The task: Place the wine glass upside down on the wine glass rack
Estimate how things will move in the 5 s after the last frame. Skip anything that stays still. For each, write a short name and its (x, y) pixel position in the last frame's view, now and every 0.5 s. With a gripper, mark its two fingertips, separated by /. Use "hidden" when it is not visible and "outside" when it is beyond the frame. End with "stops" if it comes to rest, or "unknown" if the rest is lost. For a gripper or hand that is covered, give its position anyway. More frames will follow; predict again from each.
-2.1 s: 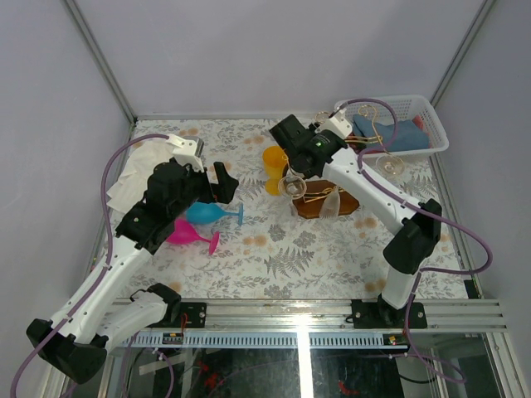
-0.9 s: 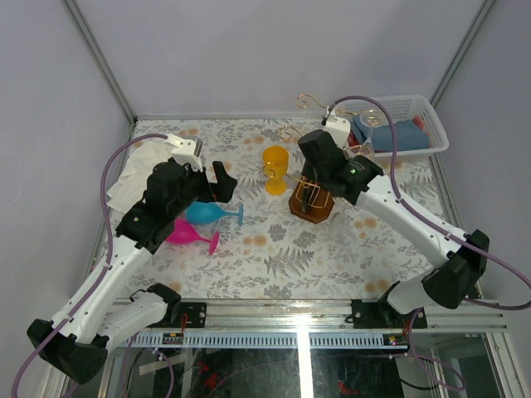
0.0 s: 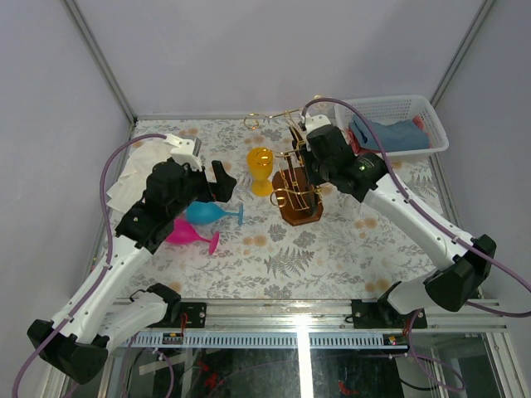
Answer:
gold wire rack with wooden base: (298, 170) (299, 170) (299, 170) (300, 170) (300, 170) (300, 170) (300, 170) (301, 170) (304, 169) (307, 168) (309, 167)
clear wine glass: (349, 196) (354, 185) (356, 186) (356, 186) (356, 186) (356, 186) (357, 181) (359, 172) (362, 164) (363, 158) (364, 155)
clear wine glass: (318, 124) (309, 123) (309, 123) (309, 123) (309, 123) (309, 123) (302, 123) (290, 124) (287, 125) stops
robot's right gripper: (307, 173)/(313, 171) (316, 172)/(322, 169) (312, 167)/(330, 158) (314, 159)/(333, 154) (310, 162)/(324, 157) (314, 165)/(320, 162) (316, 165)/(321, 161) (319, 163)/(323, 158) (328, 158)/(331, 152) (324, 157)/(336, 136) (333, 147)/(359, 126)

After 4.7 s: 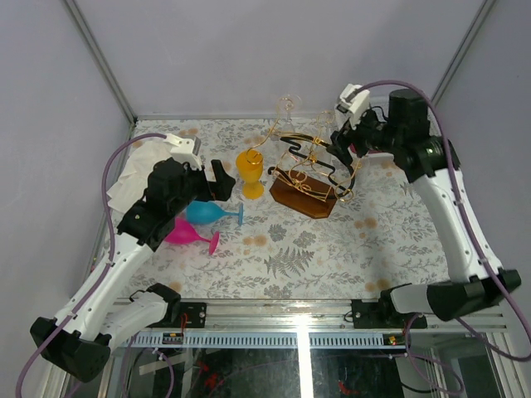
yellow plastic wine glass: (251, 172) (251, 172) (251, 172) (251, 172) (251, 172) (252, 171) (253, 170) (237, 163) (217, 158) (227, 185) (250, 216)
robot's left gripper: (205, 176)/(234, 179) (202, 176)/(231, 177) (200, 175)/(228, 173) (216, 187)/(240, 188) (228, 169)/(251, 176) (237, 159)/(260, 168) (246, 153)/(262, 161) (225, 153)/(243, 157) (200, 146)/(220, 146) (209, 170)/(226, 171) (239, 205)/(253, 209)
robot's right gripper: (327, 149)/(344, 125) (329, 155)/(354, 134) (276, 225)/(292, 196) (286, 239)/(302, 212) (289, 246)/(305, 219) (287, 247)/(302, 221) (286, 248)/(302, 222) (290, 242)/(309, 219) (296, 235)/(318, 216) (302, 231)/(326, 218) (296, 228)/(318, 221)

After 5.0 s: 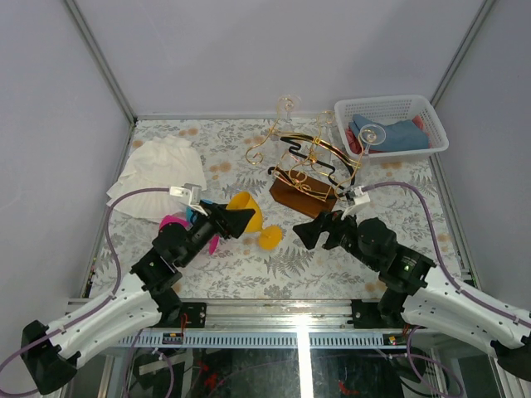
yellow plastic wine glass: (252, 218) (255, 217) (258, 215) (255, 212) (252, 210) (252, 208) (254, 206) (260, 214) (266, 228) (264, 245) (258, 247)
robot's left gripper: (240, 206)/(254, 209) (249, 207)/(262, 212) (247, 202)/(260, 208) (242, 198)/(255, 204) (239, 198)/(252, 204) (241, 196)/(253, 201) (241, 193)/(253, 200) (235, 196)/(252, 206) (216, 201)/(235, 211) (244, 215)/(262, 229) (257, 221)/(270, 234)
robot's right gripper: (295, 227)/(317, 220) (289, 219)/(302, 219) (285, 223)/(296, 225) (280, 220)/(289, 222) (278, 219)/(286, 220) (277, 223)/(281, 223) (283, 220)/(283, 220) (289, 223)/(289, 223) (303, 217)/(303, 217) (294, 225)/(294, 225) (284, 215)/(284, 215)

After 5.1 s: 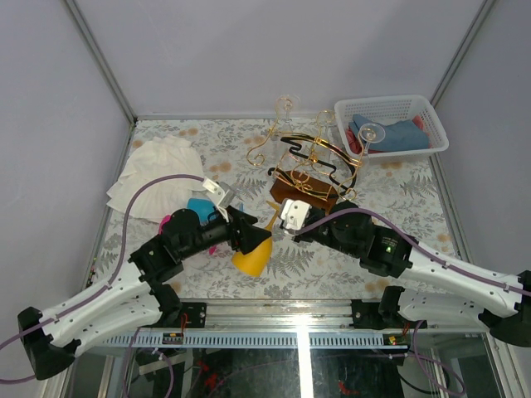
yellow plastic wine glass: (256, 245) (255, 240) (255, 237) (256, 235) (259, 233) (261, 231) (262, 232) (260, 233) (254, 236) (249, 236) (251, 225)
robot's left gripper: (261, 221)/(272, 233) (272, 216)/(277, 222) (277, 214)/(277, 214) (276, 213)/(277, 213) (281, 209)/(281, 209) (282, 208)/(282, 209) (283, 208)/(284, 209) (281, 213)/(282, 214) (277, 215)/(278, 216) (262, 214)/(263, 215) (265, 211)/(265, 212)
robot's right gripper: (282, 212)/(282, 212) (280, 210)/(280, 210) (284, 207)/(284, 207) (285, 206)/(285, 206) (289, 204)/(289, 204) (290, 203)/(290, 203) (291, 203)/(292, 201) (294, 209)/(305, 193) (309, 218)/(324, 199) (309, 224)/(325, 204) (305, 236)/(327, 209)

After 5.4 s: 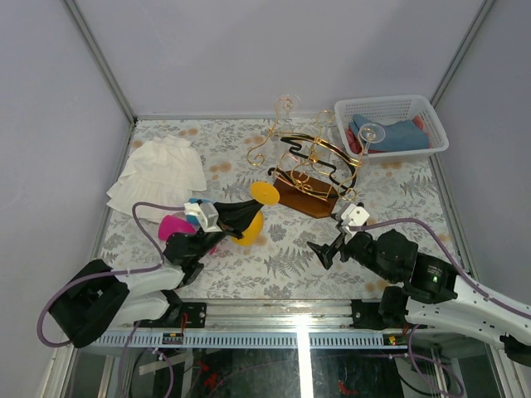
yellow plastic wine glass: (252, 216) (258, 203) (261, 194) (261, 187) (257, 181) (254, 177) (251, 175) (249, 173) (245, 185) (242, 202) (241, 212)
robot's left gripper: (261, 198)/(262, 199) (268, 185)/(268, 186) (273, 175)/(273, 176) (269, 164)/(270, 165) (264, 162)/(265, 162) (261, 156)/(261, 157) (258, 155)/(259, 156) (254, 153)/(254, 154) (255, 163)/(256, 164) (249, 184)/(250, 185) (245, 191)/(245, 192)
robot's right gripper: (307, 242)/(329, 216) (311, 239)/(335, 214) (313, 239)/(336, 214) (312, 239)/(336, 214) (312, 239)/(335, 215) (312, 241)/(335, 216) (312, 242)/(335, 218) (311, 243)/(334, 218) (310, 242)/(333, 217) (303, 228)/(324, 198) (266, 214)/(274, 181)

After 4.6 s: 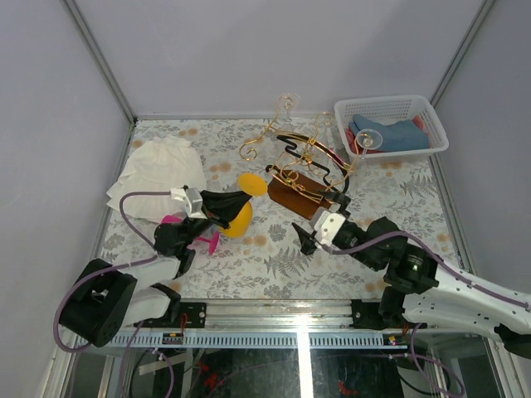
yellow plastic wine glass: (241, 207) (241, 213) (241, 216) (245, 216) (251, 216) (253, 218) (254, 216) (258, 210) (259, 192) (260, 177) (260, 177)
robot's left gripper: (249, 189)/(250, 190) (245, 191)/(245, 192) (248, 195)/(248, 196) (254, 196)/(254, 197) (258, 195)/(260, 198) (262, 198)/(263, 201) (262, 198)/(263, 201) (267, 189)/(268, 191) (271, 167)/(272, 169) (263, 158)/(265, 159) (260, 156)/(261, 158)
robot's right gripper: (293, 222)/(312, 190) (261, 209)/(267, 180) (255, 200)/(255, 188) (256, 193)/(256, 193) (256, 193)/(256, 193) (256, 196)/(256, 196) (256, 196)/(256, 196) (273, 204)/(273, 182) (300, 225)/(313, 191) (309, 237)/(325, 204) (308, 237)/(324, 205)

